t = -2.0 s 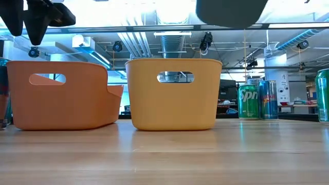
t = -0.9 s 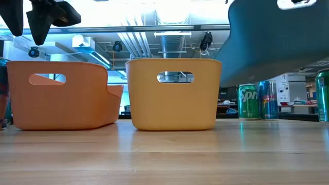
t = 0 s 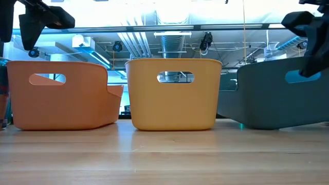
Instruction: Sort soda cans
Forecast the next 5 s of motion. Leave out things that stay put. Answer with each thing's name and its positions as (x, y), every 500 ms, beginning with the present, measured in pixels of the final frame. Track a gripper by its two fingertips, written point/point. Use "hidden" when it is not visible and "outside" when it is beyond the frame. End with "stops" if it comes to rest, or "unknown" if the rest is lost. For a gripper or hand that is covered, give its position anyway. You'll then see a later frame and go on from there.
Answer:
left gripper: (28, 50)/(5, 43) (27, 50)/(5, 43) (39, 28)/(16, 17) outside outside outside outside (150, 66)/(143, 62) (147, 65)/(141, 62) (145, 65)/(140, 62) (130, 59)/(125, 56)
right gripper: (303, 77)/(300, 73) (308, 81)/(301, 78) (314, 55)/(293, 52) (300, 61)/(288, 56) (286, 66)/(283, 61) (285, 67)/(282, 61) (278, 53)/(275, 48) (269, 35)/(266, 32) (266, 32)/(264, 29) (264, 28)/(262, 26) (261, 24)/(258, 22)

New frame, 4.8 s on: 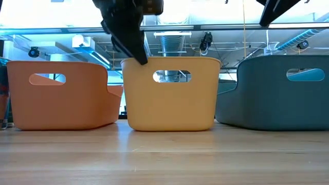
left gripper: (144, 65)/(139, 62) (109, 51)/(103, 47) (98, 71)/(90, 68) (85, 78)/(82, 73) (86, 80)/(83, 75) (84, 80)/(82, 75) (84, 79)/(82, 75) (79, 51)/(89, 34) (59, 46)/(64, 43) (44, 69)/(49, 67) (26, 85)/(32, 84)
right gripper: (263, 26)/(260, 24) (258, 21)/(255, 19) (257, 22)/(254, 20) (259, 22)/(256, 20) (259, 22)/(256, 20) (259, 23)/(257, 21) (259, 23)/(257, 21) (261, 25)/(259, 23) (261, 25)/(259, 23) (268, 22)/(265, 20) (274, 20)/(270, 18)

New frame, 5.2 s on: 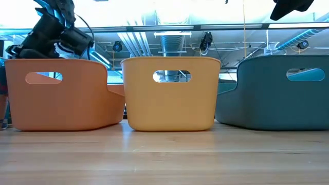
left gripper: (18, 86)/(24, 85) (12, 82)/(18, 82) (7, 77)/(13, 77) (28, 61)/(33, 61) (60, 50)/(68, 48) (66, 65)/(83, 63) (65, 78)/(90, 76) (62, 81)/(93, 82) (61, 83)/(92, 84) (59, 85)/(91, 86) (60, 87)/(91, 88)
right gripper: (274, 21)/(270, 18) (274, 21)/(270, 18) (274, 21)/(270, 18) (270, 21)/(266, 19) (253, 20)/(250, 18) outside outside (242, 2)/(240, 1) (245, 5)/(242, 3) (248, 8)/(245, 6) (248, 9)/(245, 7)

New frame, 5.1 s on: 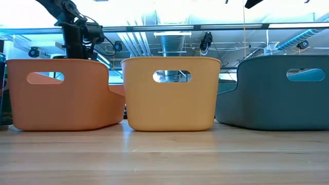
white Celsius can: hidden hidden hidden hidden (70, 70) (73, 36) (79, 50) hidden hidden hidden hidden
left gripper: (61, 87)/(91, 88) (61, 89)/(90, 90) (67, 90)/(85, 90) (67, 89)/(83, 89) (63, 62)/(78, 62) (62, 29)/(75, 25) (72, 36)/(79, 38) (75, 65)/(84, 65) (76, 79)/(89, 78) (74, 83)/(94, 82) (75, 75)/(95, 72)
right gripper: (248, 9)/(245, 7) (249, 9)/(246, 7) (249, 9)/(246, 7) (249, 9)/(246, 7) (241, 11)/(238, 9) (234, 13)/(231, 11) (215, 10)/(212, 8) stops

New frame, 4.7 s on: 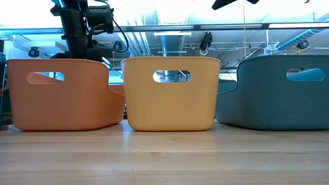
left gripper: (73, 85)/(96, 84) (77, 68)/(94, 64) (80, 51)/(93, 45) (54, 18)/(57, 16) outside outside outside outside outside outside outside
right gripper: (214, 10)/(212, 8) (216, 11)/(214, 9) (218, 12)/(216, 10) (225, 14)/(222, 12) (225, 11)/(222, 8) (224, 6)/(221, 4) (223, 5)/(221, 3) stops

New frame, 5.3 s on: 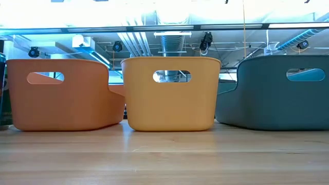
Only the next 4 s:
white Celsius can: hidden (41, 1) (53, 18) (56, 48) (63, 70) (65, 85) (67, 90) (70, 90) (70, 90)
left gripper: outside outside outside (56, 42)/(64, 42) (61, 52)/(70, 52) (64, 68)/(72, 66) (67, 72)/(75, 71) (63, 62)/(75, 58) (81, 30)/(79, 23)

